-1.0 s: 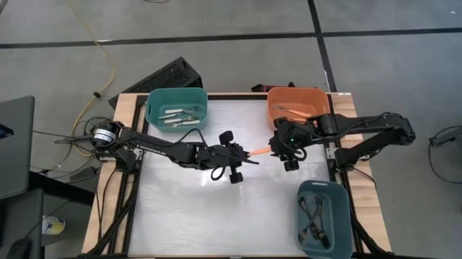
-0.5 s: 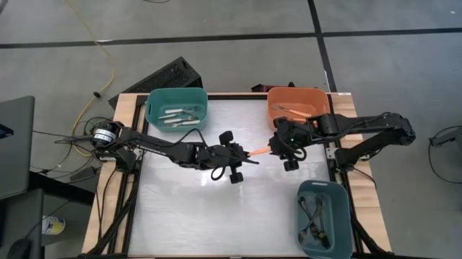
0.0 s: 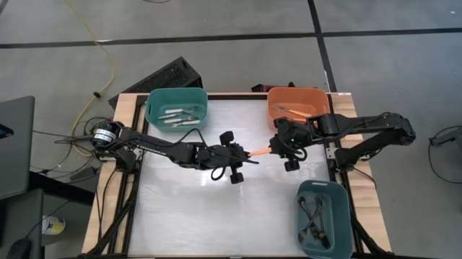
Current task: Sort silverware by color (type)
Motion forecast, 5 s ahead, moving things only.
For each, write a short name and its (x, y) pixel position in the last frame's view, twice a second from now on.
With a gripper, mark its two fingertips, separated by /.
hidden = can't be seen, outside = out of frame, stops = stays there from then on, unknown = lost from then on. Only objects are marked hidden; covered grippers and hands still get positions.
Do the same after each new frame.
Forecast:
orange-handled fork: (257, 153) (261, 145) (274, 96) (287, 79) (290, 81) (286, 97) (285, 106) (287, 108) (289, 110) stops
robot's left gripper: (251, 153)/(251, 155) (244, 144)/(247, 152) (214, 140)/(215, 149) (194, 154)/(193, 163) (183, 149)/(182, 159) (182, 137)/(184, 146) (175, 123)/(180, 130) (176, 124)/(180, 130) (181, 137)/(183, 146) (175, 141)/(174, 151) (167, 137)/(166, 145)
robot's right gripper: (271, 152)/(270, 148) (278, 146)/(278, 141) (288, 109)/(290, 106) (298, 93)/(301, 92) (298, 95)/(302, 94) (300, 113)/(303, 111) (301, 117)/(303, 114) (310, 114)/(317, 103) (285, 123)/(293, 116) (259, 160)/(265, 149) (264, 143)/(266, 139)

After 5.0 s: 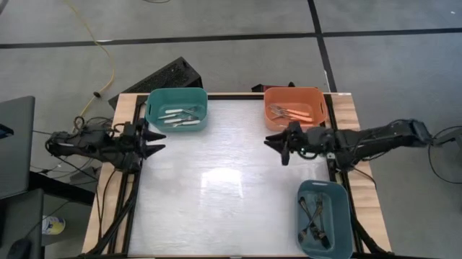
robot's left gripper: (167, 137)/(166, 145) (171, 139)/(171, 146) (177, 146)/(177, 151) (178, 149)/(178, 149) stops
robot's right gripper: (264, 143)/(266, 139) (277, 134)/(277, 134) (285, 141)/(285, 141) (288, 142)/(288, 142) stops

